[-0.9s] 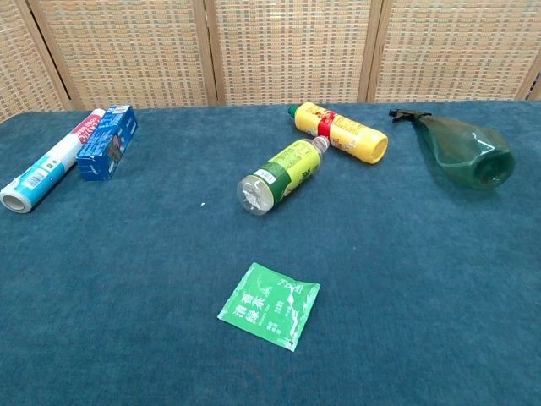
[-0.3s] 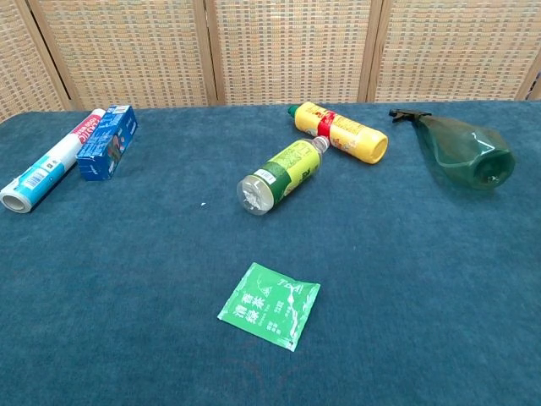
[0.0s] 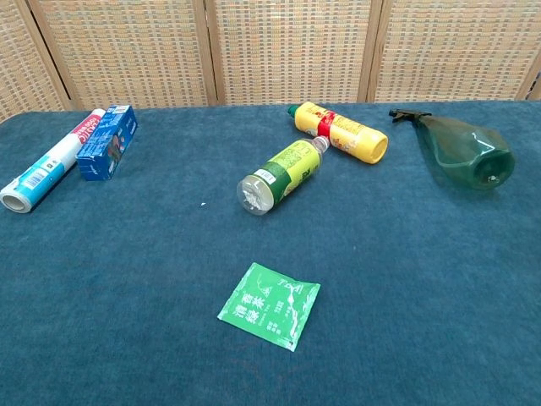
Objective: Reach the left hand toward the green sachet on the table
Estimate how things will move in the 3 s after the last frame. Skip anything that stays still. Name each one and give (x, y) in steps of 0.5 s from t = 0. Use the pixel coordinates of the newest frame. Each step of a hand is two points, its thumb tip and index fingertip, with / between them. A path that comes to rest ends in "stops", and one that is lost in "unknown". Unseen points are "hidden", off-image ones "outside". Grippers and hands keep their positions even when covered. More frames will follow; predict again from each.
left robot hand: outside outside (28, 233)/(91, 124) (96, 259)/(177, 225) (132, 265)/(207, 255) (163, 288)/(227, 281) (167, 298)/(230, 290)

